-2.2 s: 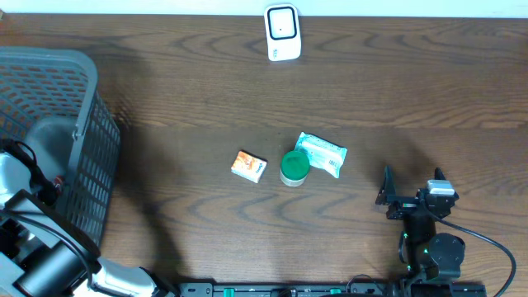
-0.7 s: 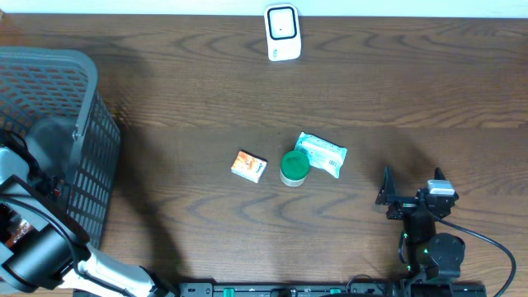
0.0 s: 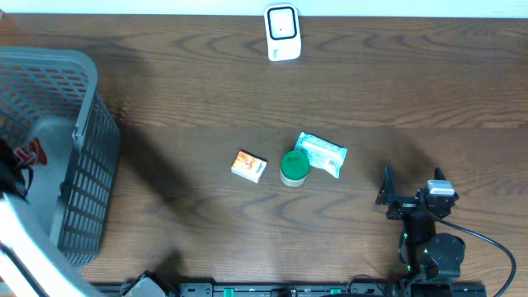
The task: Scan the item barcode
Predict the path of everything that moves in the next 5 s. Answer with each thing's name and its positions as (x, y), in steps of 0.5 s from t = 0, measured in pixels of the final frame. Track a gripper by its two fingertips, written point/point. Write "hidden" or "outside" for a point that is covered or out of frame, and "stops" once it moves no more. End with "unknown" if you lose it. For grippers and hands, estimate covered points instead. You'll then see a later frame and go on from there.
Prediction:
red candy bar: (13, 162) (96, 101) (193, 110) (271, 116) (271, 115) (271, 115) (272, 116) (276, 112) (304, 118) (336, 168) (355, 198)
robot's left gripper: (4, 167)/outside (116, 105)/(116, 95) (242, 109)/(249, 103) (262, 125)/(272, 119) (243, 113)/(267, 105) (251, 128)/(275, 125) (268, 129)/(269, 129) (269, 123)/(271, 122) (305, 131)/(307, 131) (325, 160)/(353, 168) (299, 135)/(334, 146)

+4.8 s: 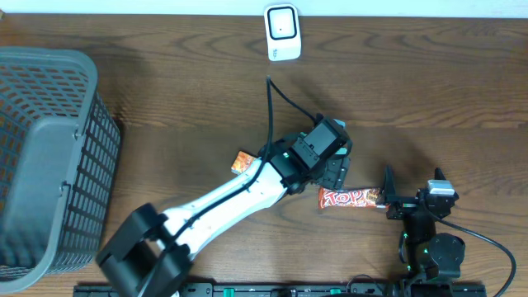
red candy bar: (355, 198) (355, 198) (355, 198) (355, 198) (355, 198) (355, 198) (352, 186) (351, 182) (351, 179) (352, 182) (353, 185)
robot's left gripper: (317, 160)/(346, 169) (229, 80)/(278, 80) (30, 96)/(77, 64) (6, 102)/(61, 67) outside/(55, 67) outside/(47, 67) outside/(31, 67) outside/(16, 69) outside/(23, 69) outside/(18, 71) outside/(14, 74)
robot's right gripper: (389, 167)/(433, 169) (382, 165)/(424, 162) (364, 190)/(391, 179) (350, 226)/(354, 217) (379, 236)/(379, 236) (372, 219)/(372, 219) (349, 196)/(349, 196) (356, 179)/(356, 179) (343, 172)/(343, 172) (335, 183)/(335, 183) (344, 175)/(344, 175)

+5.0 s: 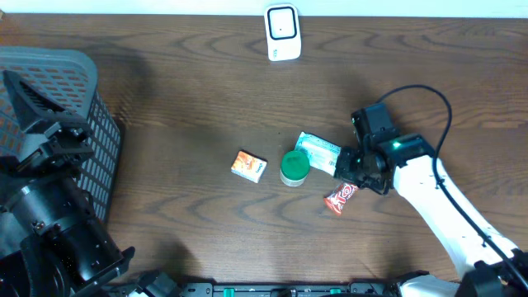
red candy bar: (353, 185) (348, 181) (349, 181) (348, 185) (347, 190) (346, 191) (346, 191) (346, 191) (340, 193) (361, 203) (388, 182)
robot's left gripper: outside/(14, 74) outside/(13, 74) outside/(13, 75) outside/(13, 75) outside/(14, 75) outside/(28, 76) outside/(29, 79) outside/(13, 92) outside/(22, 91) outside outside
robot's right gripper: (344, 175)/(344, 175) (344, 200)/(344, 200) (342, 179)/(342, 179) (337, 183)/(337, 183) (337, 188)/(337, 188) (330, 178)/(367, 188) (364, 183)/(386, 215) (359, 159)/(374, 191) (352, 171)/(352, 171) (375, 189)/(375, 189) (431, 163)/(431, 163)

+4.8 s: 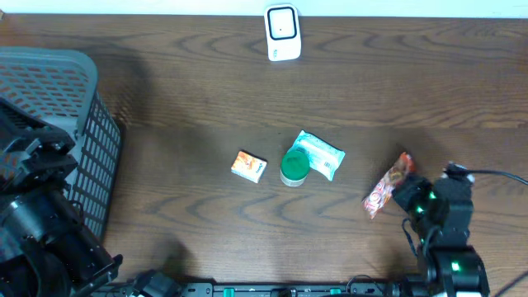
red candy bar: (388, 185) (388, 179) (388, 179) (388, 179) (388, 179) (388, 179) (388, 179) (388, 179) (387, 178) (378, 172) (352, 154)
robot's left gripper: outside outside outside/(14, 91) outside/(16, 90) outside/(16, 90) outside outside outside outside outside outside
robot's right gripper: (411, 174)/(411, 174) (433, 164)/(438, 168) (365, 194)/(395, 217) (383, 133)/(433, 140) (374, 162)/(420, 141) (355, 182)/(394, 160) (355, 207)/(389, 207) (366, 204)/(396, 211) (372, 196)/(382, 199) (360, 186)/(361, 186) (298, 150)/(298, 150)

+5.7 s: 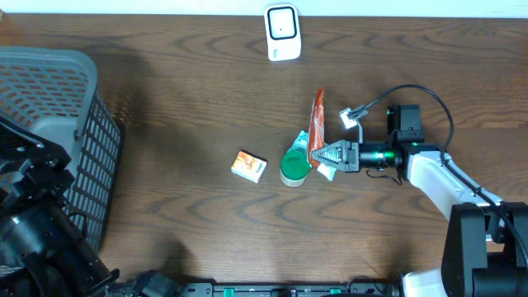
red candy bar: (316, 128) (315, 146) (315, 161) (316, 160) (316, 160) (316, 160) (316, 160) (322, 161) (335, 158) (348, 156) (352, 153)
robot's left gripper: outside outside outside outside outside outside/(8, 104) outside/(32, 87) outside/(21, 89) outside/(9, 91) outside/(13, 89) (3, 117)/(37, 70)
robot's right gripper: (314, 154)/(314, 154) (314, 171)/(314, 171) (314, 184)/(314, 185) (320, 176)/(328, 188) (340, 161)/(356, 170) (330, 132)/(350, 143) (316, 127)/(332, 136) (319, 141)/(328, 145) (333, 132)/(333, 132) (355, 127)/(355, 127) (356, 126)/(356, 126)

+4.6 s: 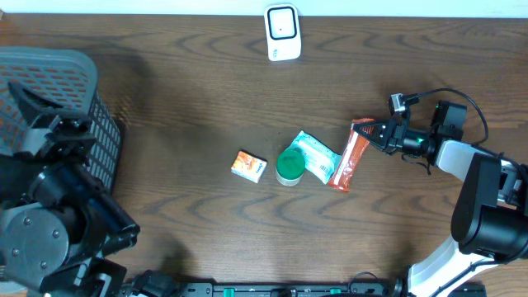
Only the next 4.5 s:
red candy bar: (351, 155) (353, 153) (366, 142) (360, 130) (330, 95) (313, 40) (308, 29) hidden hidden (295, 21)
robot's left gripper: outside/(16, 87) (8, 113)/(42, 67) (8, 112)/(42, 66) (8, 112)/(42, 66) (8, 112)/(42, 66) (8, 112)/(42, 66) (8, 112)/(42, 66) (8, 112)/(42, 66) (12, 110)/(46, 64) (19, 106)/(55, 62)
robot's right gripper: (356, 127)/(356, 127) (357, 124)/(357, 124) (380, 99)/(380, 99) (383, 94)/(383, 94) (329, 66)/(329, 66) outside outside outside outside outside

